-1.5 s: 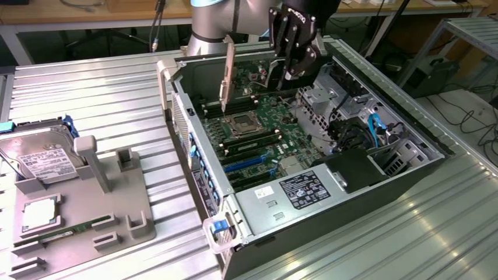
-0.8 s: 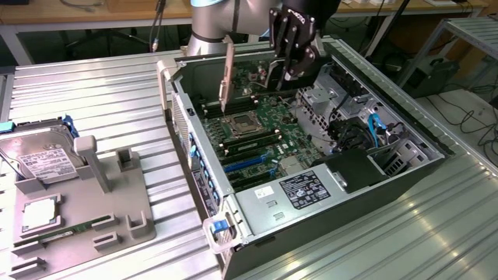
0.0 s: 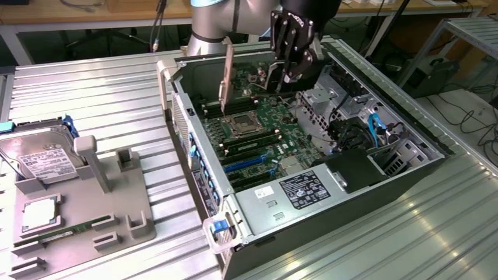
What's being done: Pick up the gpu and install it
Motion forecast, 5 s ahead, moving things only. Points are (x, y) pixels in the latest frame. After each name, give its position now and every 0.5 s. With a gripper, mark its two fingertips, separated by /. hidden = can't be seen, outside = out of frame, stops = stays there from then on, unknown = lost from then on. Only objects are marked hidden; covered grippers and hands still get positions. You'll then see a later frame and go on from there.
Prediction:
graphics card with metal bracket: (270, 77) (271, 79) (271, 81) (272, 82) (272, 83) (271, 84) (271, 85) (270, 86) stops
gripper: (278, 83)/(282, 91) (278, 85)/(283, 92) (279, 87)/(283, 94) (279, 88)/(284, 95) (279, 89)/(283, 96) (278, 89)/(283, 97) (278, 90)/(283, 98) stops

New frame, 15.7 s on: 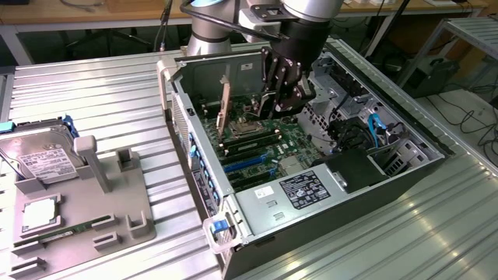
graphics card with metal bracket: (261, 107) (261, 107) (260, 107) (260, 111) (259, 114) (258, 118) (257, 121) (257, 123) (256, 126) (256, 129) (255, 131)
gripper: (269, 110)/(274, 117) (269, 110)/(274, 117) (269, 110)/(274, 117) (269, 112)/(273, 119) (268, 116)/(272, 123) (267, 120)/(271, 127) (267, 122)/(271, 129) (266, 124)/(270, 131) (266, 126)/(270, 132) (264, 128)/(269, 135) (263, 131)/(267, 138)

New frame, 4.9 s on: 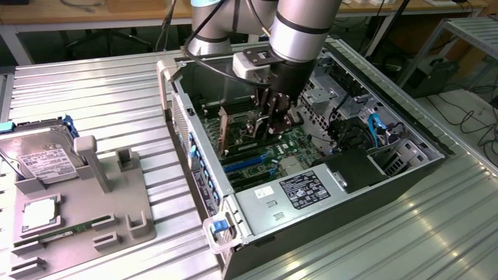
graphics card with metal bracket: (255, 131) (253, 133) (251, 136) (251, 138) (250, 139) (249, 140) (247, 141) (245, 144) (243, 147) (240, 150) (239, 152)
gripper: (263, 131)/(268, 137) (260, 133)/(264, 140) (259, 136)/(263, 143) (259, 138)/(263, 145) (259, 138)/(263, 145) (259, 139)/(263, 146) (258, 140)/(262, 147) (257, 142)/(261, 149) (254, 145)/(258, 152) (252, 148)/(255, 154) (250, 149)/(254, 156)

